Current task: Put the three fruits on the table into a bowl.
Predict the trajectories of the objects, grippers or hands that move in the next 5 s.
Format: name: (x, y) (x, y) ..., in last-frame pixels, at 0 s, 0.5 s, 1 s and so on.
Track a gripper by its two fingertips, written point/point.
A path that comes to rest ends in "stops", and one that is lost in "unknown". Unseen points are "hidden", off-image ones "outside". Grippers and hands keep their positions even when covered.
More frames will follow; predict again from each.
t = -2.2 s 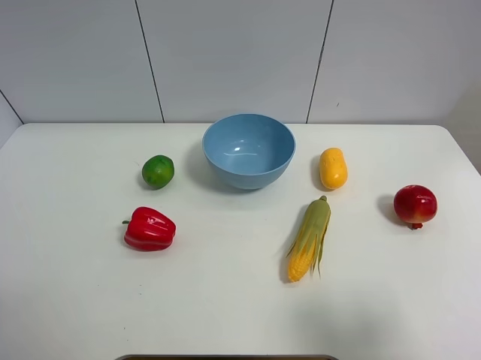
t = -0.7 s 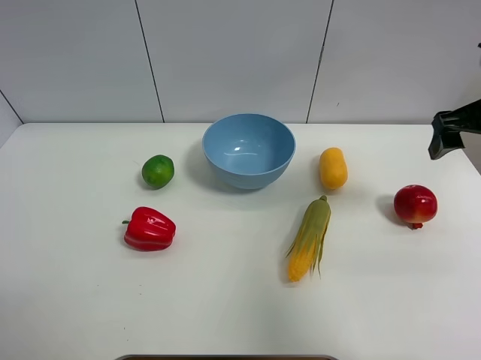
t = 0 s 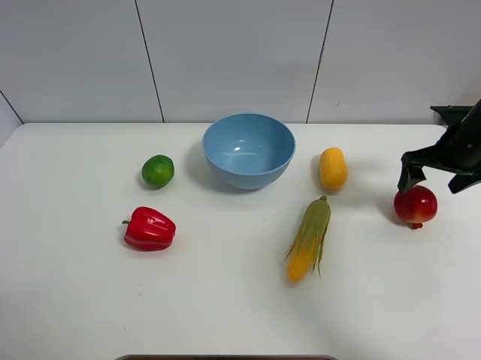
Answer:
red pomegranate: (415, 205) (415, 205) (415, 205) (413, 205) (412, 204) (411, 203) (419, 182) (399, 145) (355, 121) (313, 134) (270, 146)
right gripper: (401, 193)/(453, 193) (390, 209)/(437, 209) (383, 218)/(429, 218) (386, 217)/(427, 216) (385, 216)/(426, 215) (384, 215)/(426, 215) (390, 192)/(433, 192) (369, 155)/(415, 153) (326, 130)/(372, 125) (287, 134)/(330, 128) (247, 139)/(287, 130)

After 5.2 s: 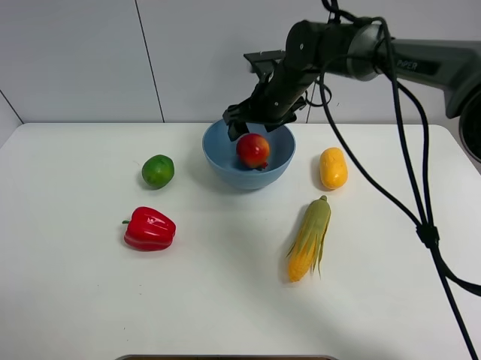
red pomegranate: (253, 151) (252, 154) (251, 157) (249, 160) (246, 161) (245, 162) (242, 162) (240, 162) stops
yellow mango: (333, 168) (333, 168) (333, 168) (333, 168) (333, 168) (333, 168) (333, 168) (333, 168) (333, 169) (334, 167) (339, 144)
right gripper: (232, 140)/(270, 131) (275, 136)/(315, 131) (319, 132)/(360, 131) (321, 149)/(365, 148) (316, 160)/(358, 159) (313, 171)/(353, 170) (313, 176)/(349, 175) (313, 180)/(346, 178) (315, 180)/(345, 178) (316, 178)/(345, 176) (321, 155)/(351, 152)

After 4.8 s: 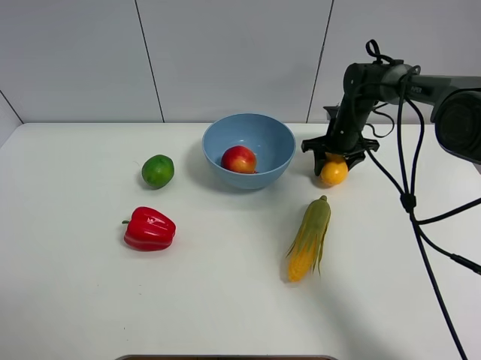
yellow mango: (334, 165) (345, 121) (316, 116) (277, 126) (267, 138) (264, 150) (263, 156) stops
right gripper: (316, 176)/(345, 174) (326, 130)/(357, 127) (295, 124)/(326, 120) (256, 133)/(286, 128) (253, 132)/(285, 124) (260, 127)/(295, 117) (300, 101)/(346, 86) (367, 57)/(428, 37) outside outside outside

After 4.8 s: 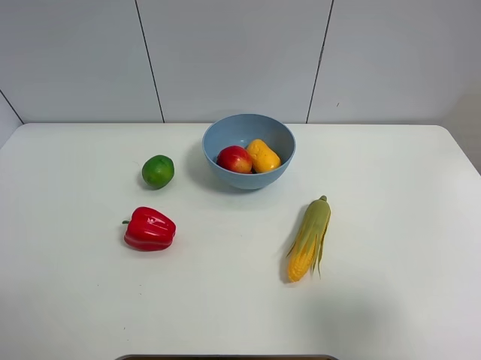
left gripper: outside outside outside outside outside outside (13, 108)/(75, 120) (70, 123)/(121, 137) (118, 139)/(160, 154) (127, 150)/(166, 165) (135, 161)/(173, 175)

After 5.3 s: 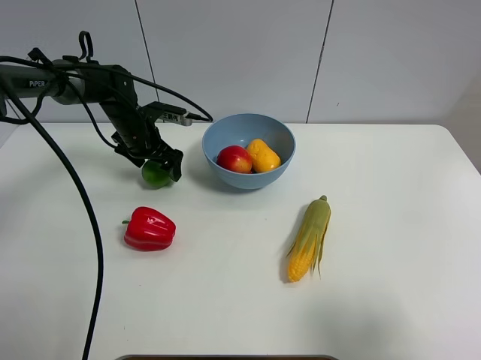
green lime: (158, 172) (158, 172) (157, 170) (155, 169) (154, 168) (154, 158) (160, 128) (191, 109) (221, 113) (236, 125) (239, 135)
left gripper: (140, 166)/(177, 181) (142, 173)/(178, 188) (145, 176)/(172, 188) (145, 175)/(170, 186) (144, 172)/(168, 184) (145, 163)/(170, 174) (152, 133)/(180, 142) (183, 115)/(212, 123) (213, 121)/(241, 127) (224, 128)/(256, 135) (197, 120)/(238, 128)

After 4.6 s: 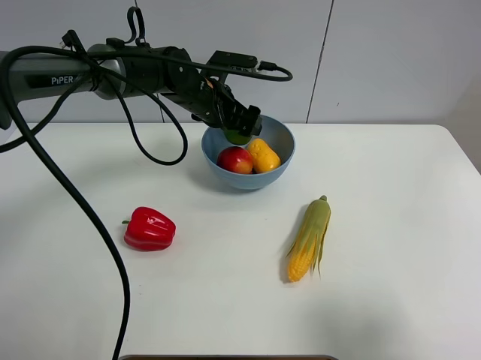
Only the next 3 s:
green lime: (239, 128) (240, 137) (240, 141) stops
left gripper: (221, 127)/(258, 135) (188, 117)/(230, 126) (115, 113)/(164, 119) (35, 90)/(92, 100) outside outside outside

